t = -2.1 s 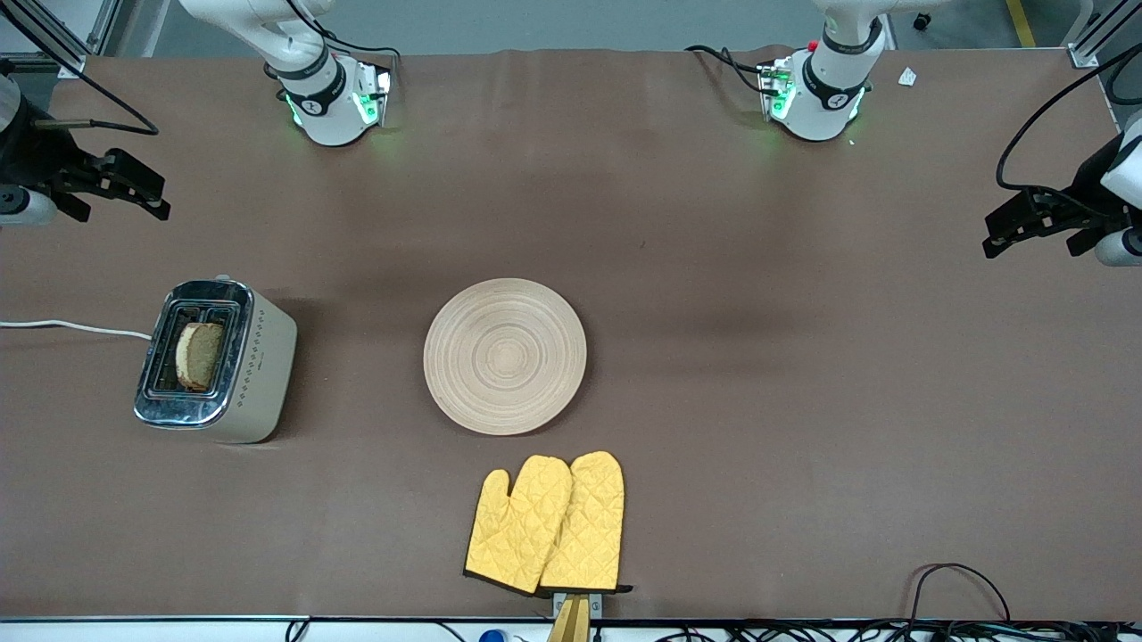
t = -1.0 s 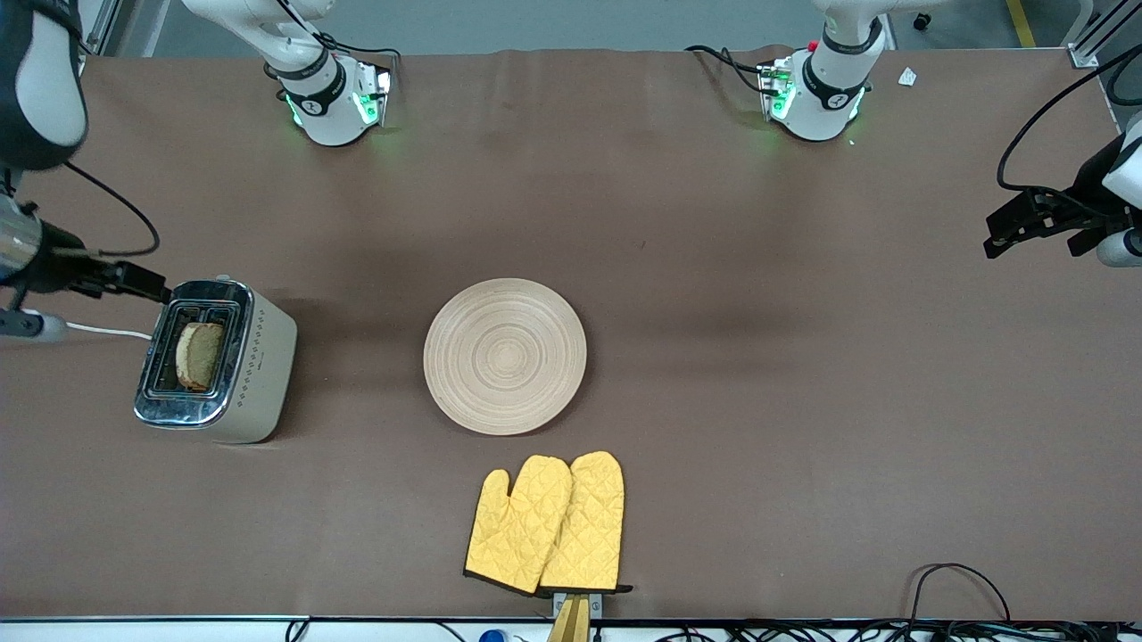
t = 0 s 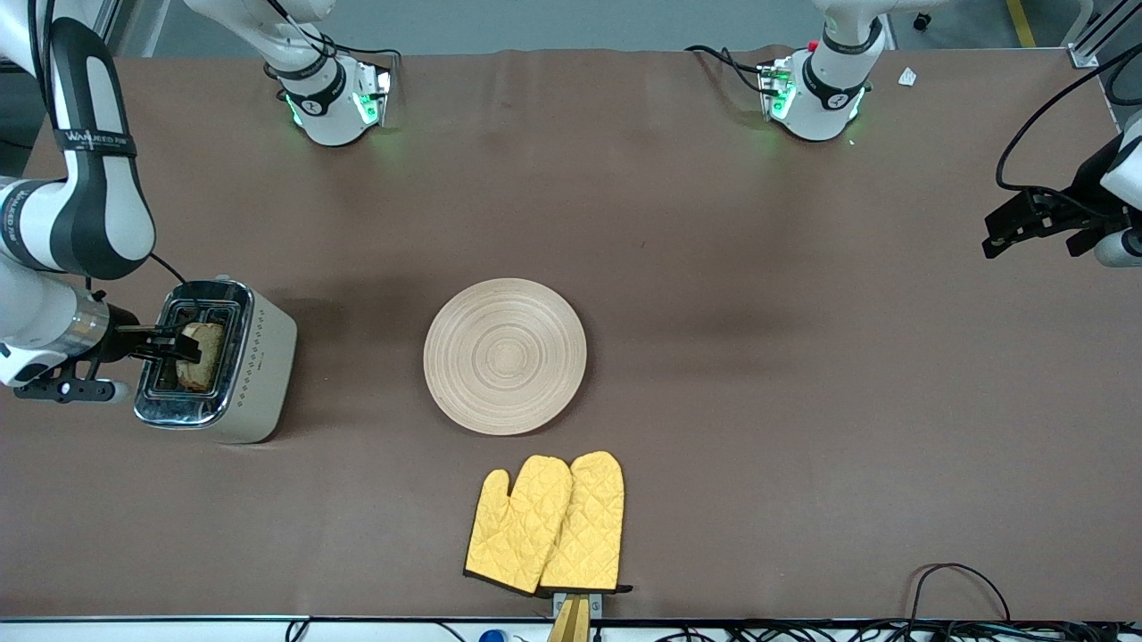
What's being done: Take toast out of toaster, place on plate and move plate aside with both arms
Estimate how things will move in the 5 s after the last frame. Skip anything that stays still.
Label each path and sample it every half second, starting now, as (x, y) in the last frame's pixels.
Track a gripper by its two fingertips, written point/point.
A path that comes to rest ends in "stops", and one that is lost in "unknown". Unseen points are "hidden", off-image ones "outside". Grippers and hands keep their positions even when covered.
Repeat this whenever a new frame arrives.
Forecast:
slice of toast: (203, 357) (203, 355) (194, 334) (263, 315) (379, 310) (479, 329) (499, 340) (481, 343) stops
robot's left gripper: (989, 252)/(1065, 250) (990, 252)/(1067, 250) (991, 252)/(1067, 250) (990, 252)/(1067, 250) (991, 252)/(1068, 250) (950, 249)/(1020, 250) (853, 300)/(902, 301) (740, 343)/(772, 336) (631, 344)/(666, 338) (581, 330)/(616, 331) (558, 333)/(591, 333)
robot's right gripper: (152, 356)/(194, 357) (180, 356)/(185, 356) (162, 332)/(167, 332) (184, 291)/(190, 291) (359, 305)/(365, 305) (462, 317)/(466, 317) (477, 335)/(481, 335) (443, 338)/(447, 338) (426, 331)/(459, 334) (342, 327)/(388, 328) (220, 307)/(278, 308)

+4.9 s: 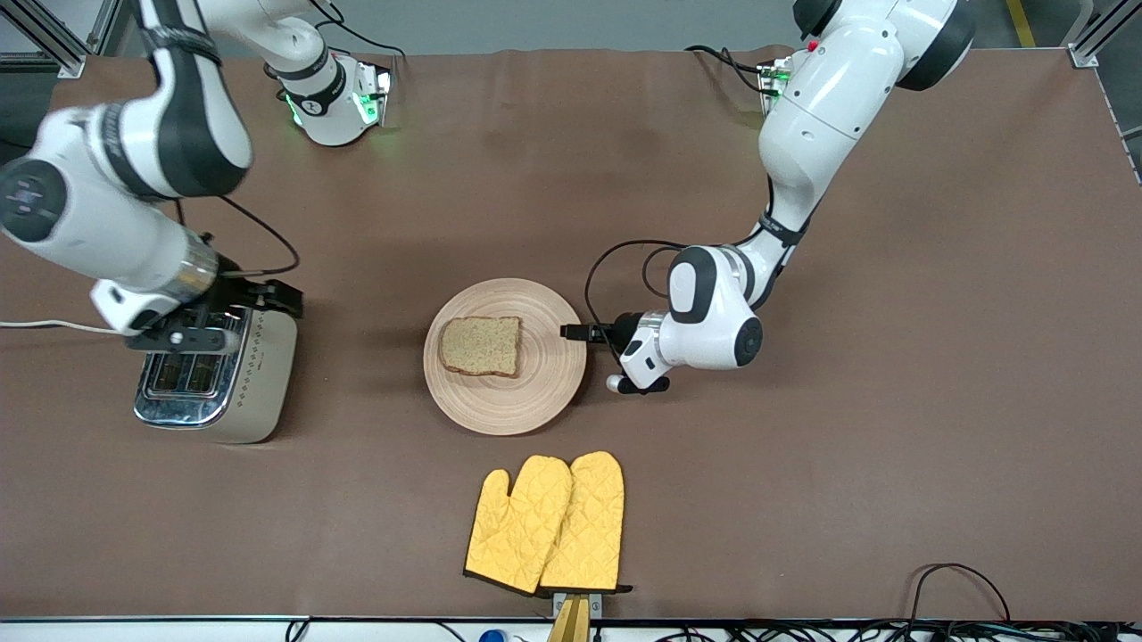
slice of toast: (480, 346) (479, 346) (477, 347) (492, 350) (541, 356) (631, 349) (754, 332) (800, 343) (812, 348) stops
round wooden plate: (505, 357) (504, 357) (501, 357) (516, 361) (565, 369) (658, 364) (784, 348) (831, 355) (840, 360) stops
robot's left gripper: (560, 332)/(594, 333) (558, 337)/(581, 337) (563, 338)/(571, 337) (563, 344)/(568, 344) (626, 363)/(630, 363) (720, 354)/(723, 356) (866, 342)/(866, 343) (905, 343)/(906, 344) (908, 346)/(909, 347) (961, 343)/(973, 350) (995, 362)/(1034, 375)
robot's right gripper: (241, 312)/(297, 312) (113, 278)/(177, 282) (63, 202)/(133, 208) (48, 167)/(126, 175) stops

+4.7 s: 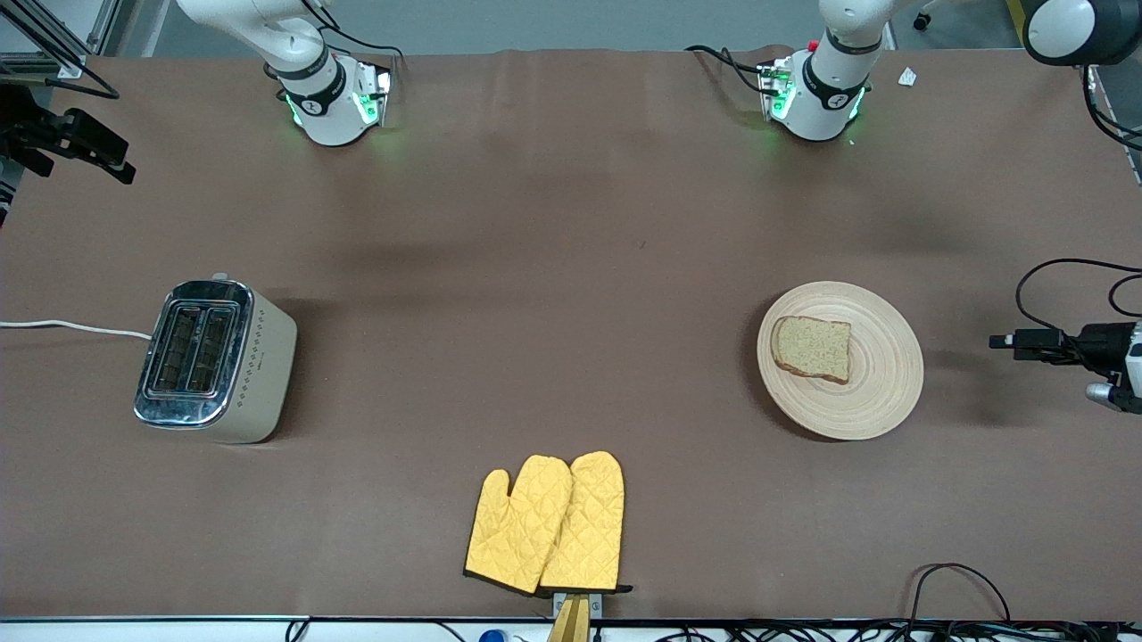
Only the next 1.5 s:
robot's left gripper: (993, 344)/(1016, 355) (985, 363)/(1038, 375) (951, 311)/(1014, 315) (926, 262)/(998, 265)

